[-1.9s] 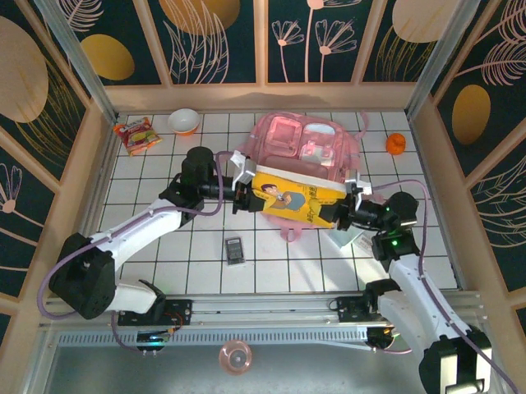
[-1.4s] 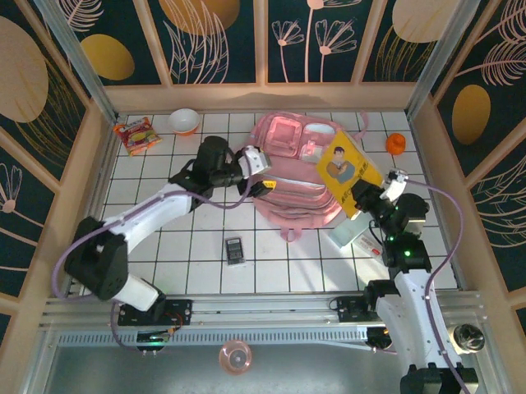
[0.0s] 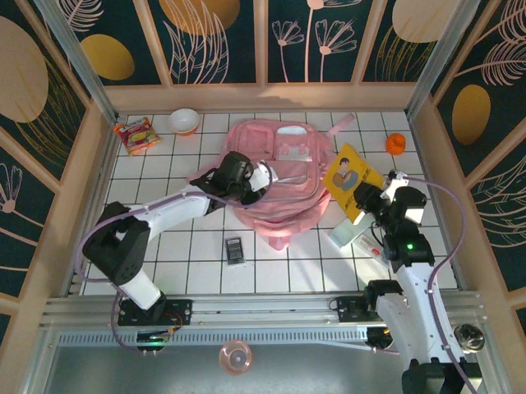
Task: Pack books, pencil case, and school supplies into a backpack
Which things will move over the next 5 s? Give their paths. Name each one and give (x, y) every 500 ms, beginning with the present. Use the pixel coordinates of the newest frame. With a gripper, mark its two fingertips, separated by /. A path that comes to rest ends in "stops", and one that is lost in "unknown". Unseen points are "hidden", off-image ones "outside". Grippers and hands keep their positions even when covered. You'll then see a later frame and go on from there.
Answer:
yellow book: (353, 182) (379, 172) (330, 191) (294, 187) (271, 167) hidden (262, 163) hidden hidden hidden hidden
pink backpack: (278, 177) (266, 178) (267, 178) (268, 177) (268, 177) (268, 177) (266, 176) (267, 173) stops
robot's left gripper: (263, 185)/(263, 185) (259, 163)/(259, 163) (260, 148)/(260, 148) (259, 146)/(259, 146) (260, 147)/(260, 147) (260, 145)/(260, 145) (256, 142)/(257, 142) (257, 145)/(258, 145) (273, 190)/(273, 190) (256, 172)/(273, 182) (202, 187)/(219, 182)
robot's right gripper: (359, 184)/(363, 185) (382, 176)/(385, 178) (341, 196)/(342, 198) (302, 190)/(303, 193) (282, 169)/(283, 171) (272, 161)/(273, 163) (278, 170)/(284, 182) (300, 177)/(308, 188) (343, 174)/(355, 183) (318, 180)/(335, 177) (282, 219)/(285, 199)

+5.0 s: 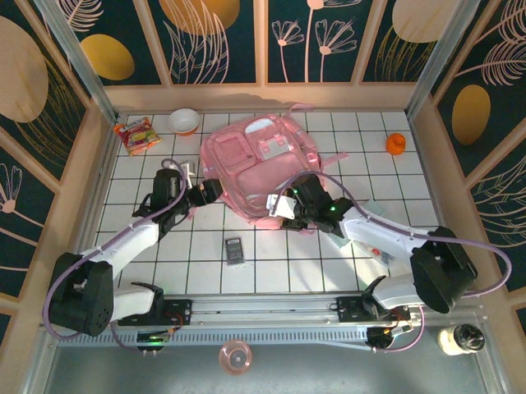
pink backpack: (265, 171) (265, 171) (263, 165) (263, 158) (263, 158) (263, 158) (263, 159) (264, 159) (265, 160) stops
robot's left gripper: (202, 188)/(219, 183) (203, 193)/(218, 186) (200, 193)/(214, 185) (202, 195)/(213, 192) (220, 194)/(229, 193) (226, 187)/(229, 187) (228, 188)/(228, 188) (225, 191)/(227, 191) (206, 192)/(223, 197) (212, 190)/(227, 195) (213, 183)/(223, 186)
robot's right gripper: (282, 219)/(285, 199) (281, 217)/(280, 198) (276, 187)/(276, 186) (282, 164)/(282, 163) (281, 166)/(281, 165) (280, 165)/(280, 165) (280, 166)/(280, 166) (279, 167)/(279, 167) (283, 169)/(283, 168) stops

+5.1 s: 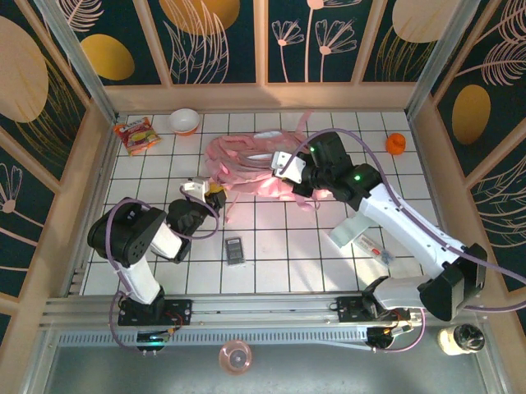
robot's left gripper: (215, 183)/(222, 185) (222, 185)/(222, 185) (221, 190)/(222, 191) (224, 203)/(228, 205) (229, 210)/(238, 218) (236, 209)/(243, 216) (242, 210)/(243, 211) (236, 205)/(236, 205) (234, 205)/(234, 205) (231, 207)/(233, 208) (227, 200)/(237, 205)
robot's right gripper: (283, 173)/(283, 172) (281, 172)/(281, 171) (279, 161)/(279, 161) (282, 179)/(282, 179) (298, 181)/(298, 181) (297, 183)/(297, 183) (298, 181)/(298, 181) (285, 179)/(285, 178) (279, 183)/(279, 183) (292, 197)/(292, 197) (303, 185)/(303, 185)

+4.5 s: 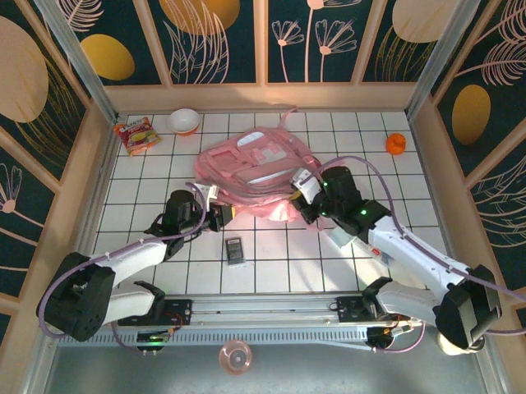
pink backpack: (259, 173) (265, 172) (263, 172) (262, 171) (260, 169) (258, 169) (263, 173) (268, 177) (272, 176) stops
robot's left gripper: (231, 207)/(233, 208) (227, 200)/(237, 206) (238, 213)/(245, 219) (243, 205)/(247, 208) (247, 204)/(248, 205) (263, 211)/(263, 211) (252, 194)/(263, 215) (232, 187)/(244, 216) (252, 199)/(252, 199) (255, 206)/(256, 207) (259, 206)/(259, 206)
robot's right gripper: (293, 197)/(293, 197) (303, 185)/(303, 185) (300, 183)/(300, 183) (299, 180)/(299, 180) (296, 176)/(296, 176) (289, 177)/(289, 177) (301, 184)/(301, 184) (302, 187)/(302, 187) (312, 177)/(312, 177) (324, 162)/(337, 152) (280, 213)/(293, 213)

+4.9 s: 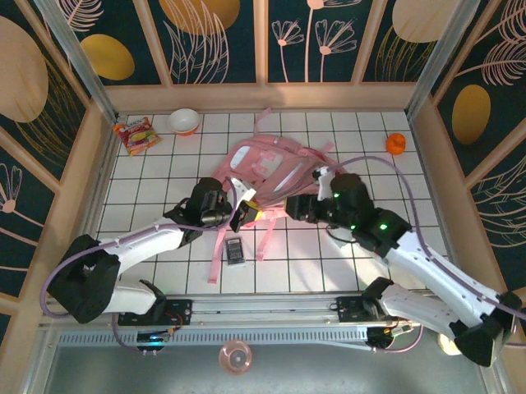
pink backpack: (274, 176) (275, 176) (277, 176) (275, 175) (251, 180) (243, 181) (233, 182) stops
robot's left gripper: (258, 207)/(258, 207) (260, 205)/(260, 205) (260, 204)/(260, 204) (254, 201)/(255, 201) (233, 199)/(245, 214) (263, 208)/(265, 213) (231, 205)/(238, 222) (250, 212)/(255, 229) (253, 216)/(253, 217) stops
robot's right gripper: (285, 202)/(298, 200) (274, 218)/(288, 220) (278, 210)/(280, 210) (293, 205)/(293, 205) (295, 210)/(295, 210) (283, 222)/(283, 222) (274, 230)/(274, 230) (273, 233)/(273, 233) (272, 232)/(272, 232) (265, 231)/(274, 227) (278, 232)/(287, 221)

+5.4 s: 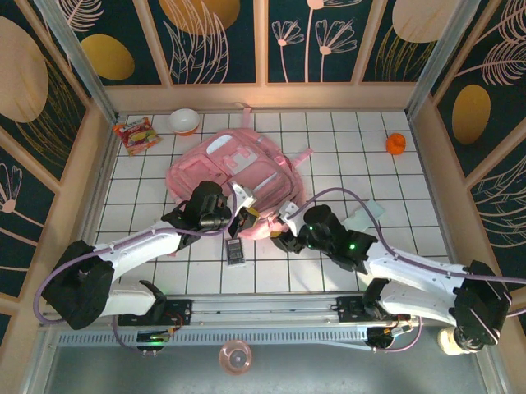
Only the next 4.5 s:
robot's left gripper: (258, 214)/(258, 214) (258, 214)/(258, 214) (258, 214)/(258, 214) (257, 213)/(257, 213) (254, 213)/(254, 213) (243, 207)/(253, 224) (261, 220)/(263, 226) (255, 225)/(255, 226) (254, 223)/(254, 224) (245, 219)/(245, 219)
robot's right gripper: (273, 233)/(282, 219) (272, 225)/(281, 215) (270, 224)/(279, 214) (274, 218)/(274, 218) (284, 214)/(284, 214) (282, 225)/(282, 225) (278, 232)/(278, 232) (272, 230)/(272, 230) (272, 228)/(272, 228) (275, 225)/(275, 225)

